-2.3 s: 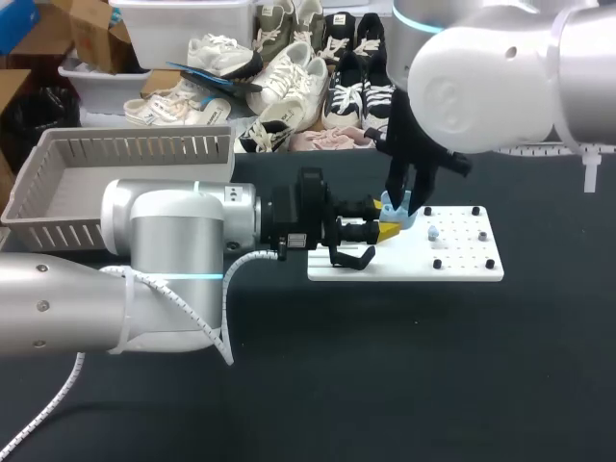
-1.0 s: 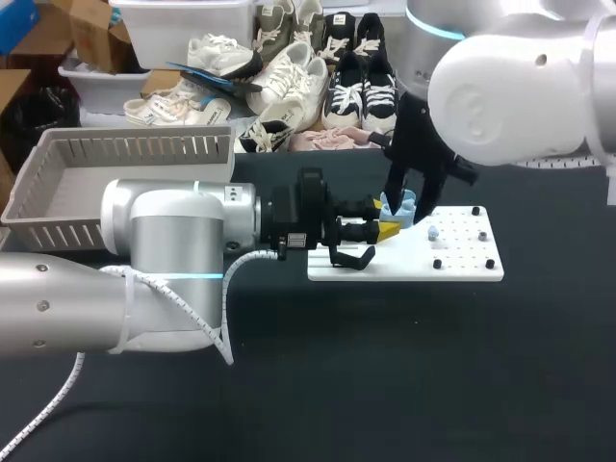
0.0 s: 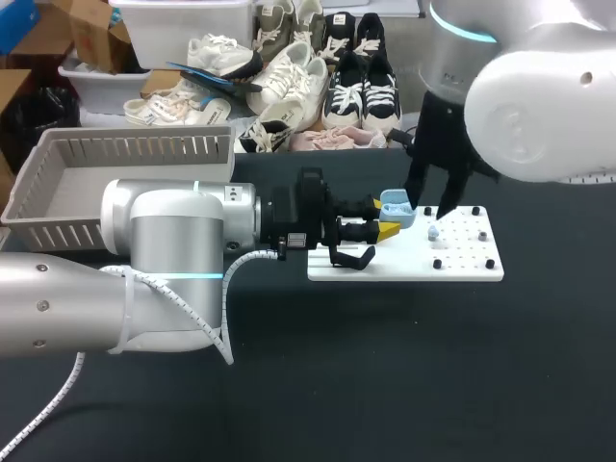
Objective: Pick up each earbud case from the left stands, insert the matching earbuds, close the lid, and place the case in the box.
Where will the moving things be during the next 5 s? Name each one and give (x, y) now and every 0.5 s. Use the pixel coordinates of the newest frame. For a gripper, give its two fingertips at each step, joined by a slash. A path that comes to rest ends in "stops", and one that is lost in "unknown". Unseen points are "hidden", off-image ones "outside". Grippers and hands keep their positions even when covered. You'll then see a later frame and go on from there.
robot's right gripper: (418, 207)/(437, 215) (446, 222)/(468, 230) (448, 230)/(467, 237) (439, 223)/(456, 230) (424, 225)/(440, 233) (425, 226)/(443, 234) (423, 231)/(441, 239) stops

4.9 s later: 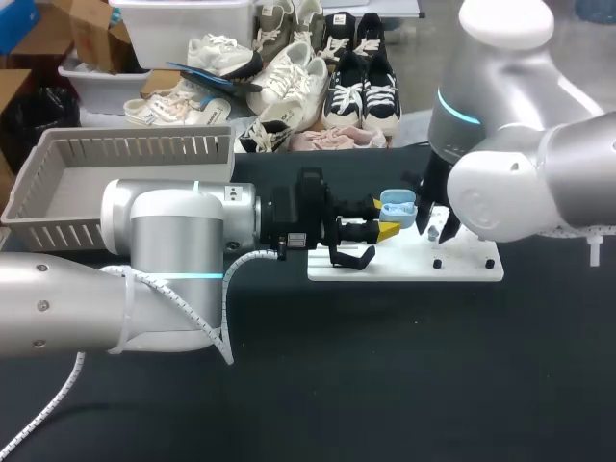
light blue earbud: (433, 233) (433, 233) (434, 231) (451, 219) (489, 195) (506, 183) (483, 190) (442, 197) (401, 204) stops
robot's right gripper: (427, 233)/(442, 240) (429, 235)/(440, 240) (429, 235)/(437, 239) (443, 223)/(451, 227) (489, 197)/(498, 200) (507, 185)/(517, 184) (472, 198)/(482, 196) (417, 212)/(426, 209) (395, 204)/(404, 200) stops

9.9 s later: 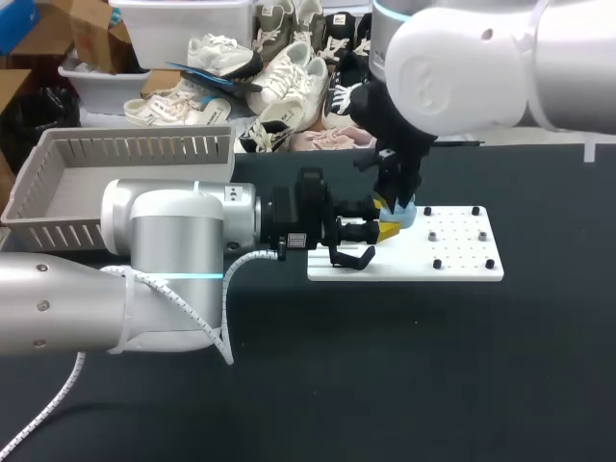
light blue earbud case: (398, 210) (398, 210) (398, 210) (398, 210) (398, 210) (398, 210) (398, 212) (350, 192) (258, 151) (217, 155) (193, 176)
robot's left gripper: (395, 213)/(398, 225) (395, 213)/(398, 226) (395, 212)/(398, 225) (395, 212)/(398, 225) (395, 212)/(398, 225) (395, 212)/(398, 225) (395, 212)/(398, 225) (371, 194)/(375, 207) (264, 145)/(269, 157) (186, 155)/(193, 166) (184, 170)/(191, 179)
robot's right gripper: (392, 208)/(399, 204) (391, 209)/(399, 205) (389, 208)/(400, 203) (386, 192)/(402, 185) (395, 172)/(413, 166) (393, 186)/(410, 180) (398, 193)/(415, 188) (417, 169)/(436, 167) (442, 173)/(464, 175) (426, 177)/(448, 179) (409, 180)/(432, 182)

